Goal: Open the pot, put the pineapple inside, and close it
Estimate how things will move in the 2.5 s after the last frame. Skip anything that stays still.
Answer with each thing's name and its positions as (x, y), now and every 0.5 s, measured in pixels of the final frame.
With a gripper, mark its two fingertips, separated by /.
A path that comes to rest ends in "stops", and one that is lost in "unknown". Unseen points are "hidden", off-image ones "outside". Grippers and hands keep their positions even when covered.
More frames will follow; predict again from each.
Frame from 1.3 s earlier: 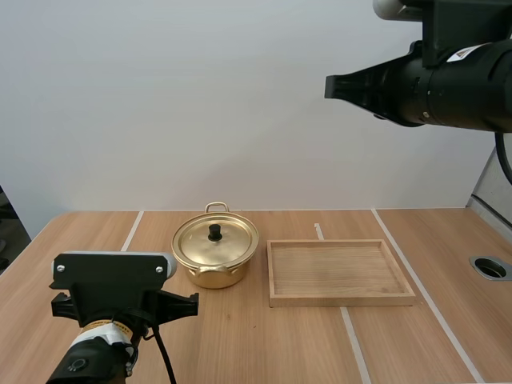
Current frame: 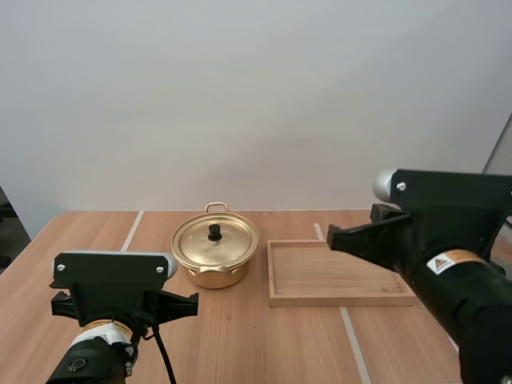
robot's right gripper: (378, 212)/(378, 212) (366, 241)/(366, 241) (359, 285)/(359, 285) stops

